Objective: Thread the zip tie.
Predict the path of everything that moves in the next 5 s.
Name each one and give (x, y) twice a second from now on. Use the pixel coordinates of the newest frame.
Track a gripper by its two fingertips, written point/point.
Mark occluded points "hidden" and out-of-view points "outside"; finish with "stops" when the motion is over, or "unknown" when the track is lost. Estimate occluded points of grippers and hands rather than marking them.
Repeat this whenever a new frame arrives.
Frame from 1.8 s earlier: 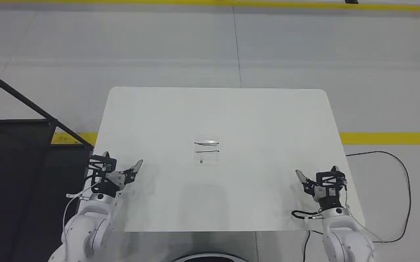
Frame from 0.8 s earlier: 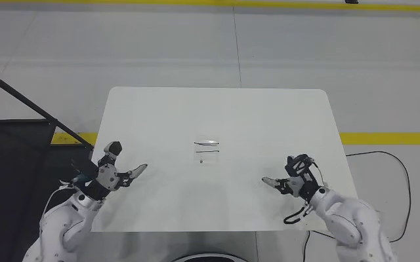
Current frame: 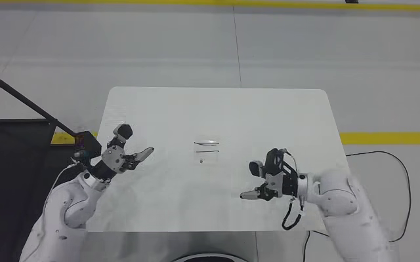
robot's left gripper: (126, 125)/(154, 152) (134, 119)/(156, 143) (142, 117)/(160, 136) stops
robot's right gripper: (241, 198)/(251, 165) (232, 163)/(241, 147) (220, 139)/(239, 140) (217, 146)/(231, 146) (214, 150)/(224, 150) (214, 150)/(222, 150) (215, 151)/(220, 150) (217, 145)/(222, 145) (215, 142)/(222, 143) stops

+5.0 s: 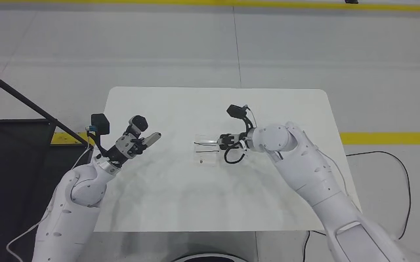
black zip tie: (207, 143) (208, 139) (215, 145) (219, 150) (219, 157) (215, 164) (210, 163) (211, 162) (209, 160) stops
robot's left gripper: (142, 117)/(160, 136) (142, 117)/(160, 136) (142, 117)/(160, 136) (142, 117)/(160, 136) (147, 105)/(168, 136) (181, 107)/(193, 150) (191, 120)/(200, 162) (203, 136)/(205, 170) (209, 151)/(209, 167) (209, 159)/(208, 165) (208, 153)/(206, 170)
robot's right gripper: (216, 142)/(219, 142) (220, 138)/(220, 138) (230, 142)/(230, 142) (231, 148)/(231, 148) (236, 159)/(236, 159) (222, 160)/(222, 160) (221, 157)/(221, 157) (221, 154)/(221, 154) (219, 152)/(219, 152) stops

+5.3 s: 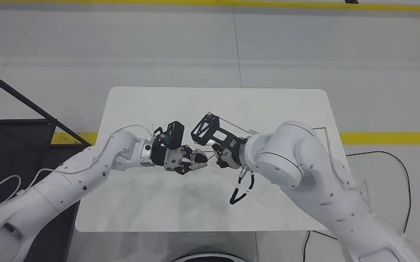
black zip tie: (206, 161) (205, 162) (204, 162) (203, 161) (202, 156) (199, 143) (200, 138) (202, 137) (205, 140) stops
robot's left gripper: (208, 157)/(207, 168) (208, 159)/(208, 162) (210, 151)/(208, 168) (211, 153)/(211, 162) (211, 154)/(211, 154) (205, 134)/(205, 134) (205, 134)/(205, 134) (208, 129)/(208, 129) (210, 132)/(210, 132) stops
robot's right gripper: (215, 153)/(215, 152) (214, 153)/(215, 153) (213, 154)/(213, 153) (212, 154)/(212, 154) (205, 162)/(217, 144) (203, 177)/(231, 139) (203, 178)/(230, 140) (194, 184)/(217, 146) (191, 183)/(212, 144) (195, 164)/(204, 146) (199, 156)/(202, 150)

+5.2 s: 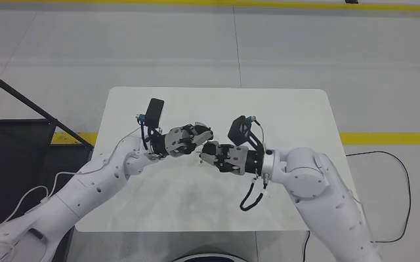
black zip tie: (207, 140) (207, 139) (207, 139) (207, 139) (206, 139) (192, 128) (183, 121) (181, 119) stops
robot's left gripper: (213, 131)/(213, 131) (212, 131)/(212, 131) (212, 131)/(212, 132) (212, 127)/(212, 136) (212, 127)/(211, 135) (196, 113)/(196, 113) (185, 112)/(185, 112) (181, 109)/(182, 109) (182, 110)/(182, 110) (180, 107)/(180, 107) (180, 107)/(180, 107)
robot's right gripper: (199, 157)/(203, 150) (201, 153)/(204, 148) (203, 151)/(203, 151) (203, 152)/(203, 152) (203, 152)/(203, 152) (209, 156)/(220, 142) (217, 164)/(240, 144) (218, 160)/(242, 145) (221, 150)/(247, 144) (214, 149)/(241, 149) (215, 148)/(225, 149)

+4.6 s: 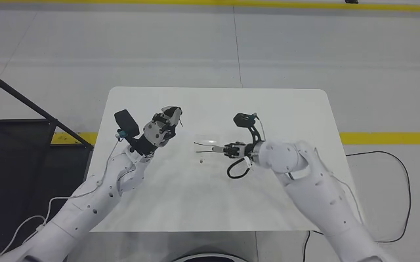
black zip tie: (180, 117) (180, 117) (180, 117) (180, 117) (185, 121) (194, 127) (198, 128) stops
black zip tie: (207, 151) (207, 151) (207, 151) (209, 151) (214, 149) (224, 147) (229, 146) (226, 140) (223, 134) (219, 128) (217, 125)
robot's left gripper: (180, 107)/(180, 107) (180, 107)/(180, 107) (180, 107)/(180, 107) (180, 107)/(180, 107) (180, 107)/(180, 107) (200, 120)/(200, 121) stops
robot's right gripper: (212, 148)/(237, 149) (215, 148)/(224, 149) (215, 150)/(221, 150) (216, 151)/(217, 151) (221, 147)/(221, 147) (239, 150)/(239, 150) (241, 147)/(241, 147) (236, 143)/(236, 143) (228, 131)/(228, 131) (231, 129)/(231, 129) (230, 128)/(230, 128)

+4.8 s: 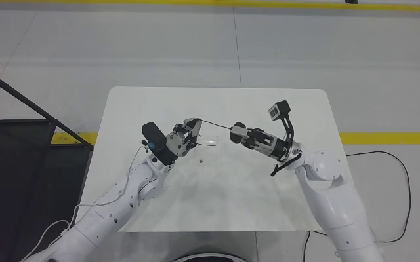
robot's right gripper: (231, 128)/(230, 128) (229, 127)/(229, 127) (226, 129)/(226, 129) (224, 130)/(224, 130) (223, 128)/(223, 128) (224, 126)/(224, 126) (225, 123)/(225, 123) (221, 122)/(221, 122) (221, 120)/(221, 120) (221, 119)/(221, 120) (218, 124)/(218, 125)

